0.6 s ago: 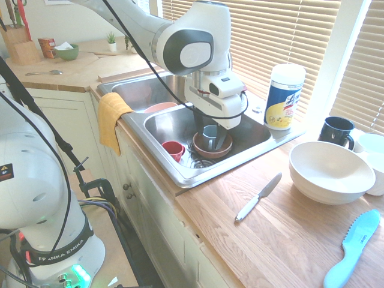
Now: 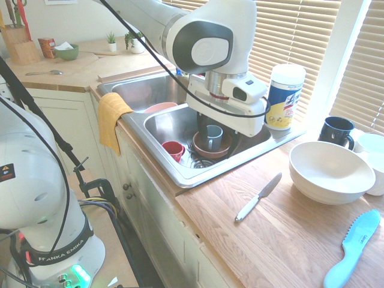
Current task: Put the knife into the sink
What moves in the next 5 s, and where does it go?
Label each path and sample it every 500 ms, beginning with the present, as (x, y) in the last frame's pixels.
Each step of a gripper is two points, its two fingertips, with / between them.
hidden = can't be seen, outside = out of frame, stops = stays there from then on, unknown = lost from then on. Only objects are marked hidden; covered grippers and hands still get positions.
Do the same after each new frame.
white-handled table knife: (259, 197) (259, 197) (259, 197) (259, 197) (259, 197) (258, 196) (255, 182) (252, 149) (232, 146) (216, 144) (218, 149)
gripper: (230, 156)/(207, 143) (248, 188)/(219, 173) (259, 214)/(230, 198) (262, 217)/(234, 200) (258, 212)/(238, 200) (253, 207)/(243, 202) (251, 199)/(249, 198) (244, 147)/(242, 146) (218, 136)/(216, 135) (206, 151)/(205, 150) (209, 161)/(208, 160)

